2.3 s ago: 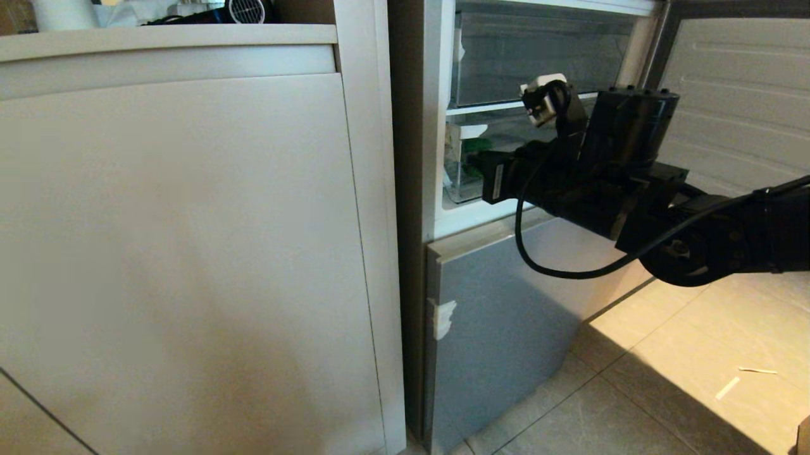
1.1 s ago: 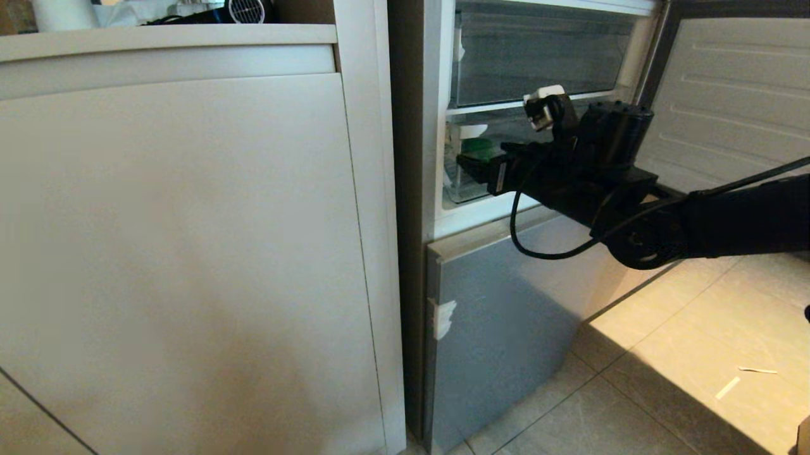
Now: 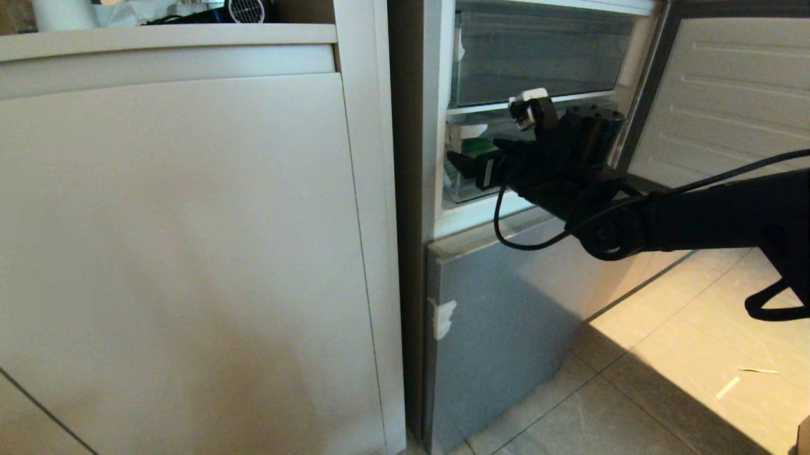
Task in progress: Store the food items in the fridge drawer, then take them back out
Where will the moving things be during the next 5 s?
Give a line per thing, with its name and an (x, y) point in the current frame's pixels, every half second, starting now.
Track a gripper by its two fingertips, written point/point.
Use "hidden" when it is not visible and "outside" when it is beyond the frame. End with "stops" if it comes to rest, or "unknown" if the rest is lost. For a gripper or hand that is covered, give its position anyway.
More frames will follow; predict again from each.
clear plastic fridge drawer: (521, 144) (521, 144) (521, 144) (524, 145) (534, 152) (542, 157) stops
green bell pepper: (477, 157) (477, 157) (477, 157) (480, 158) (496, 165) (509, 171) stops
brown potato: (447, 134) (447, 134) (447, 134) (448, 134) (456, 137) (463, 140) stops
robot's right gripper: (450, 149)/(497, 137) (459, 150)/(486, 143) (466, 143)/(467, 143) (466, 145)/(467, 145) (482, 155)/(484, 155) (500, 167)/(509, 164) (530, 115)/(576, 108) (670, 67)/(713, 73) outside outside outside

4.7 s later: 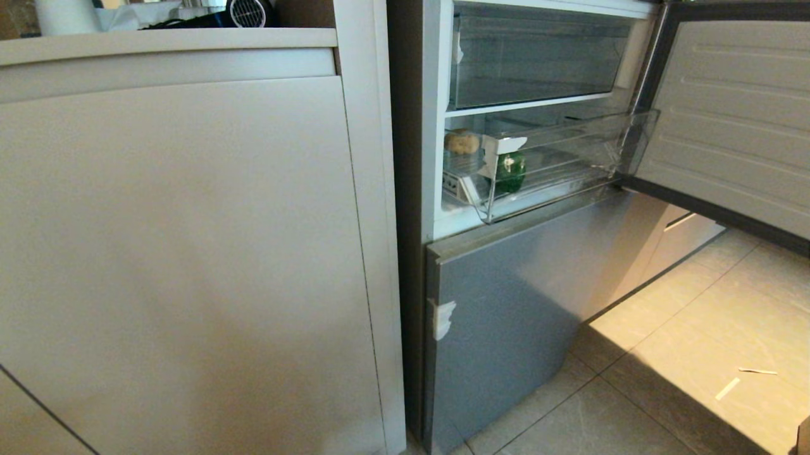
clear plastic fridge drawer: (540, 159) (540, 159) (540, 159) (539, 168) (535, 187) (532, 206) (525, 236) (522, 258) (520, 267) stops
green bell pepper: (508, 172) (508, 172) (508, 172) (506, 181) (502, 201) (499, 221) (494, 250) (489, 270) (487, 278) stops
brown potato: (462, 142) (462, 142) (462, 142) (461, 150) (460, 167) (459, 185) (459, 210) (459, 226) (459, 234) stops

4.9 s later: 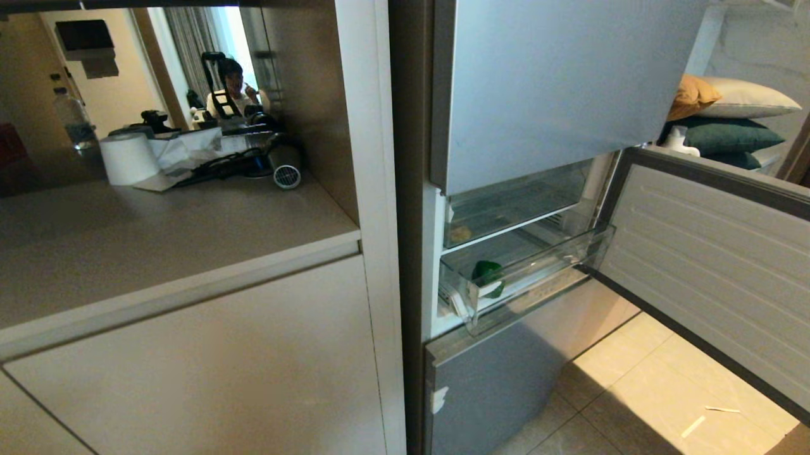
clear plastic fridge drawer: (520, 267) (520, 267) (520, 267) (520, 267) (522, 273) (527, 288) (528, 291) (527, 294) (525, 302) (525, 306) (524, 308)
green bell pepper: (487, 278) (487, 278) (487, 278) (487, 278) (489, 283) (494, 297) (495, 300) (494, 303) (493, 311) (492, 315) (491, 318)
brown potato: (459, 234) (459, 234) (459, 234) (459, 234) (460, 238) (462, 247) (462, 249) (462, 252) (461, 259) stops

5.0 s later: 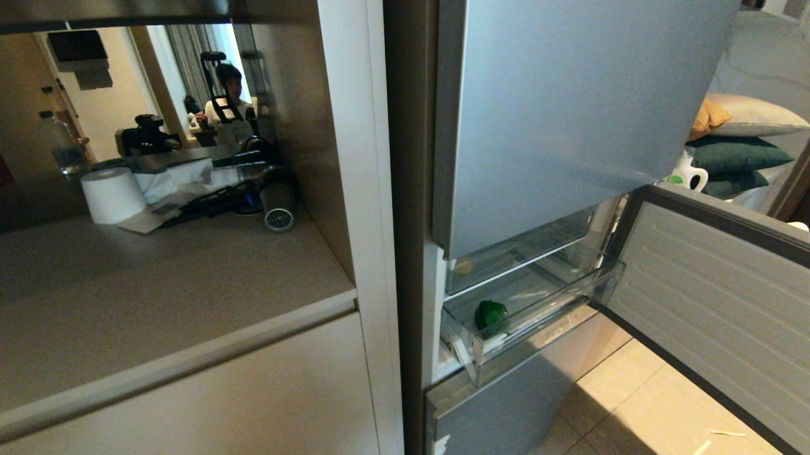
robot's right gripper: outside outside (679, 329)/(680, 329) (616, 325)/(617, 325) (594, 311)/(595, 311) (592, 297)/(593, 297) (579, 291)/(580, 291) (580, 296)/(581, 296) (586, 283)/(587, 282) (572, 272)/(573, 272) (566, 273)/(567, 273)

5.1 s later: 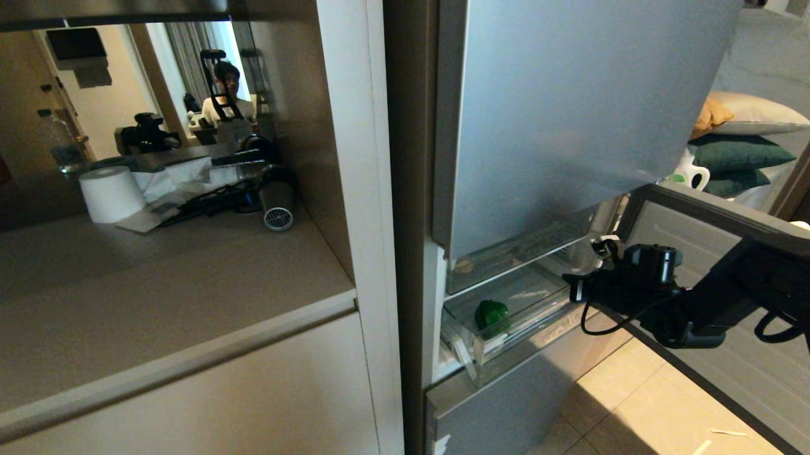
clear plastic fridge drawer: (524, 308) (527, 312) (538, 321) (540, 324) (543, 326) (561, 341) (570, 349) stops
green bell pepper: (491, 318) (496, 322) (511, 336) (514, 339) (517, 342) (541, 364) (552, 374) stops
brown potato: (461, 265) (464, 267) (471, 273) (472, 274) (474, 276) (490, 289) (497, 296) stops
robot's right gripper: (566, 273)/(567, 273) (570, 282)/(571, 281) (599, 284)/(600, 284) (593, 276)/(594, 276) (595, 291)/(595, 291) (618, 305)/(619, 305) (625, 308)/(626, 308) (598, 289)/(599, 289) (558, 307)/(559, 307) (544, 315)/(544, 315) (540, 326)/(549, 324)

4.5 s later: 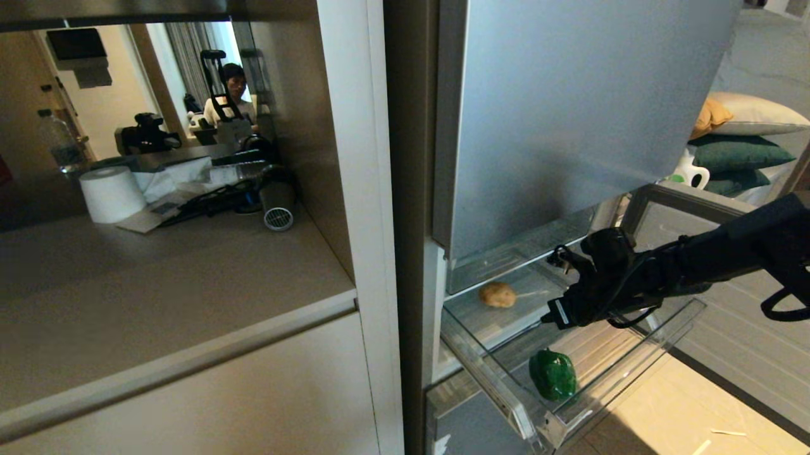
robot's right gripper: (543, 316)/(543, 316) (540, 326)/(550, 323) (528, 333)/(555, 326) (526, 353)/(561, 344) (528, 358)/(566, 347) (527, 364)/(566, 352) (522, 368)/(561, 355) (522, 370)/(561, 356) (522, 372)/(562, 358) (529, 371)/(556, 361) (528, 353)/(557, 342)

